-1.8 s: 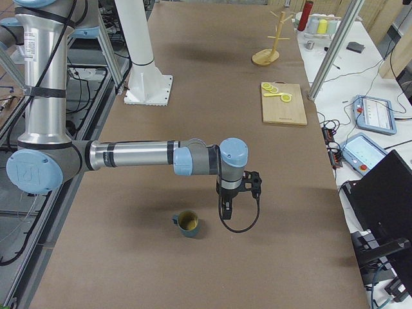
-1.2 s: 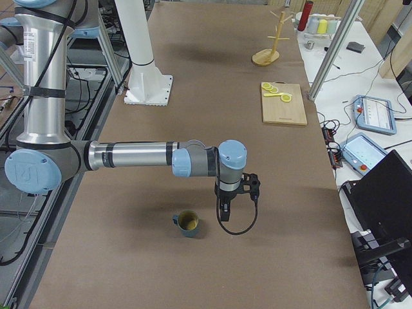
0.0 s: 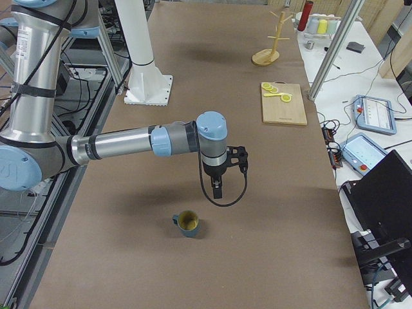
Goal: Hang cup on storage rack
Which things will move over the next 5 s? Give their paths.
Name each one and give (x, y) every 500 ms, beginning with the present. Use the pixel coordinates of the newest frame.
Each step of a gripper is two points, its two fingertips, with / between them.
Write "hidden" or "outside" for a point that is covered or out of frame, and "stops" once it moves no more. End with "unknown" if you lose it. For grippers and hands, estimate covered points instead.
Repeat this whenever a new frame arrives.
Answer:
blue mug with yellow interior: (187, 223) (187, 223) (187, 223) (187, 223) (187, 223) (187, 223) (187, 223) (187, 223) (187, 223) (191, 222) (196, 219)
robot's right gripper: (216, 176)/(219, 197) (202, 180)/(204, 201) (185, 196)/(185, 217) (183, 215)/(183, 236) (186, 223)/(186, 237) (189, 223)/(189, 238) (189, 223)/(189, 238) (189, 223)/(189, 236) (188, 227)/(189, 237) (191, 230)/(191, 231) (198, 224)/(198, 225)

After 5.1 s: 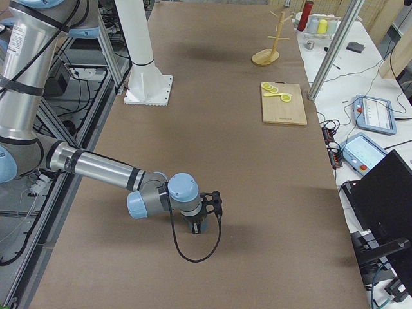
blue mug with yellow interior: (196, 219) (202, 208) (207, 198) (214, 180) (226, 144) (239, 108) (234, 95) (225, 87) (219, 83) stops
robot's right gripper: (199, 223)/(199, 224) (199, 223)/(199, 224) (203, 213)/(203, 214) (216, 188)/(216, 189) (236, 149)/(236, 150) (243, 109)/(243, 110) (227, 87)/(227, 87) (219, 80)/(219, 80) (218, 82)/(218, 82) (218, 84)/(218, 85) (229, 79)/(224, 88)

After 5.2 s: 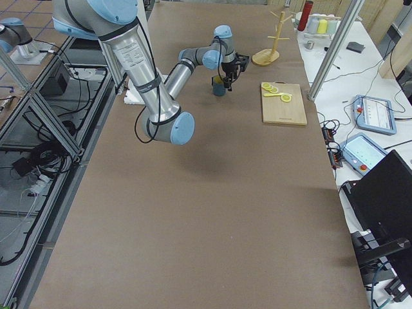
robot's left gripper: outside (237, 0)/(234, 2) (236, 17)/(232, 19) (230, 38)/(227, 42) (219, 55)/(214, 60) (214, 68)/(207, 73) (213, 77)/(206, 83) (214, 78)/(208, 83) (219, 76)/(214, 81) (223, 75)/(219, 80) (224, 77)/(221, 80)
robot's right gripper: (235, 81)/(230, 92) (248, 97)/(246, 109) (257, 120)/(258, 134) (260, 152)/(265, 170) (246, 187)/(251, 209) (244, 191)/(249, 213) (244, 191)/(249, 213) stops

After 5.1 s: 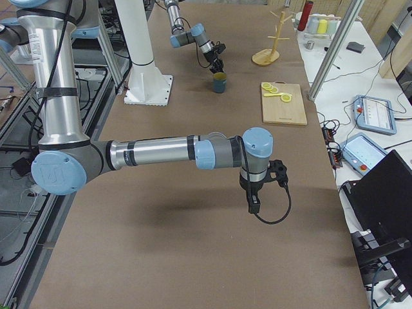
blue mug with yellow interior: (220, 82) (219, 83) (218, 84) (218, 84) (218, 84) (217, 83) (216, 81) (218, 76) (225, 69) (238, 58) (254, 44)
robot's left gripper: (224, 77)/(222, 80) (224, 78)/(221, 81) (222, 81)/(220, 82) (222, 82)/(220, 83) (222, 81)/(220, 82) (222, 81)/(221, 81) (220, 81)/(220, 81) (219, 78)/(219, 78) (225, 73)/(225, 73) (235, 63)/(235, 63) (247, 53)/(247, 53)

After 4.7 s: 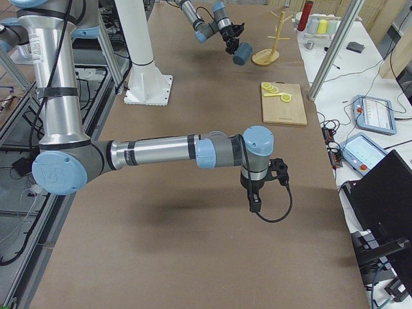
blue mug with yellow interior: (242, 54) (260, 40) (271, 32) (278, 30) (282, 27) stops
robot's left gripper: (237, 60)/(238, 60) (252, 50)/(253, 49) (265, 39)/(266, 38) (272, 38)/(272, 38) (274, 40)/(274, 39) (274, 37)/(274, 37) (275, 36)/(276, 35) (274, 37)/(274, 36) (274, 37)/(274, 37) (273, 37)/(273, 36) (271, 37)/(271, 36)

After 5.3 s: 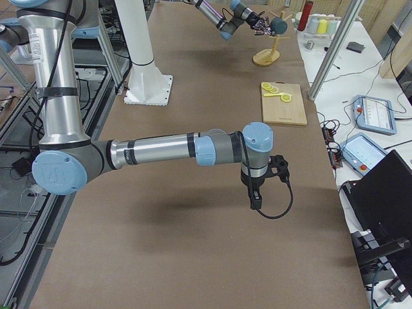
robot's left gripper: (271, 37)/(271, 36) (270, 37)/(271, 36) (267, 40)/(273, 33) (264, 42)/(273, 30) (256, 37)/(265, 25) (240, 35)/(249, 24) (239, 16)/(244, 8) (244, 4)/outside outside outside outside/(257, 4)

